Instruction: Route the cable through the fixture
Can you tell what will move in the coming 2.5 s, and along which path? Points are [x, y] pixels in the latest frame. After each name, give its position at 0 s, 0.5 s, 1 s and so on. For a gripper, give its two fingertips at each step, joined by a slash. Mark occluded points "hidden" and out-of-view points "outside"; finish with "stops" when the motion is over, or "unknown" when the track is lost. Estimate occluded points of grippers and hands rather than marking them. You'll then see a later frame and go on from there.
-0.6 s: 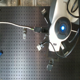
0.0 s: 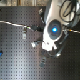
robot's right gripper: [48, 35]/[49, 34] [45, 34]/[45, 34] [44, 35]/[45, 34] [44, 36]/[45, 35] [44, 33]/[45, 33] [42, 33]/[43, 33]

